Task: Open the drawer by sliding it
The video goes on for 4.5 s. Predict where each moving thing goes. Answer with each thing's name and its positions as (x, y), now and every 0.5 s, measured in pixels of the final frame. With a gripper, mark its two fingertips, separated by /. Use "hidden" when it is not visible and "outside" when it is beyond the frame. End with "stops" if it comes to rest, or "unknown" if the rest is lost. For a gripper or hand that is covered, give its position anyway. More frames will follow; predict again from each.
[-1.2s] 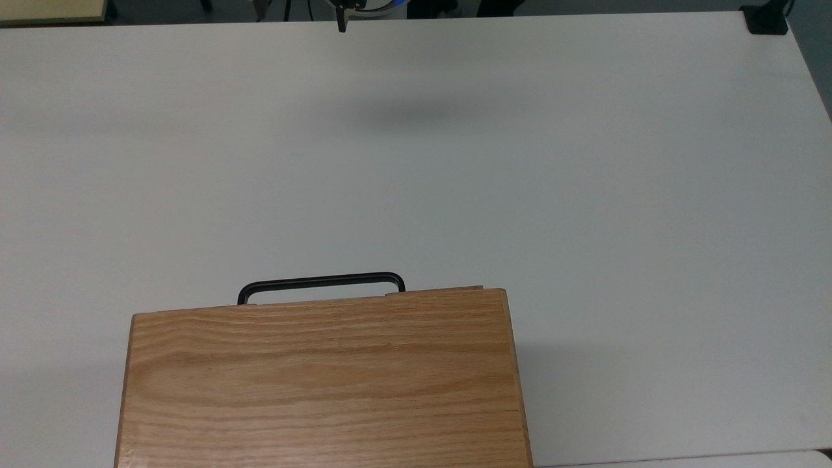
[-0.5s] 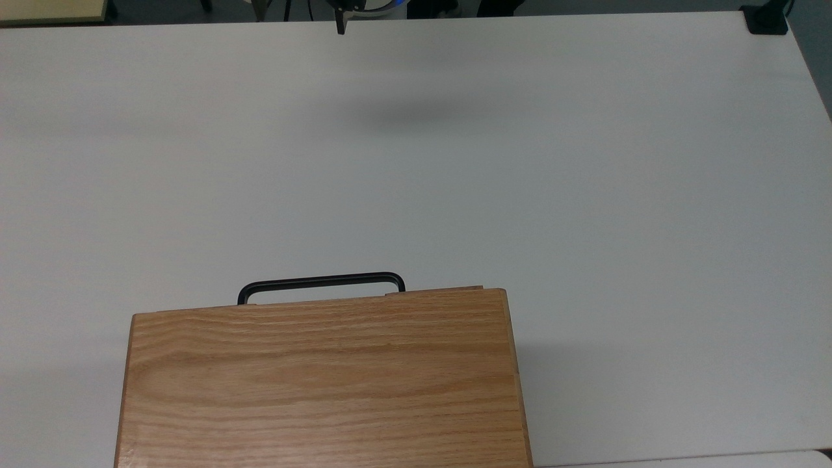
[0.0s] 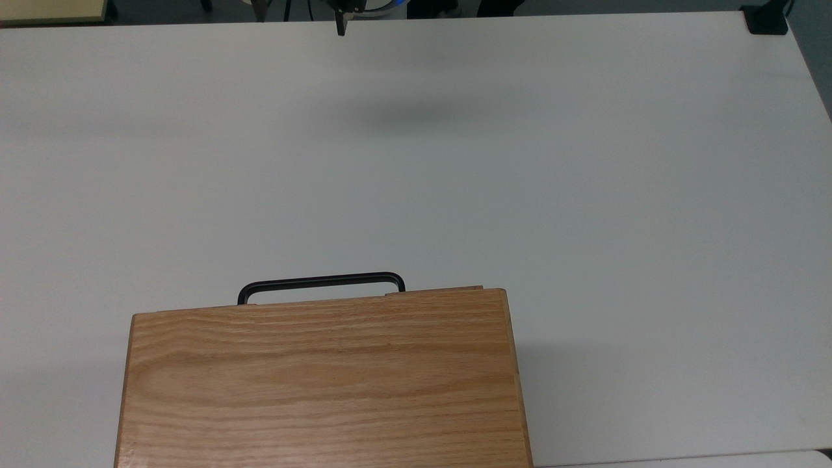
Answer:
wooden drawer with black handle: (325, 408) (325, 408) (325, 408) (325, 409) (325, 411) (324, 410) (325, 363) (327, 289) (329, 230) (331, 214)
gripper: (268, 15)/(340, 27) (275, 70)/(340, 95) (309, 194)/(333, 231) (336, 258)/(345, 293) (342, 280)/(347, 302) (333, 291)/(333, 298) (333, 260)/(334, 266) (335, 157)/(337, 163) (337, 121)/(340, 127) (358, 89)/(377, 105)

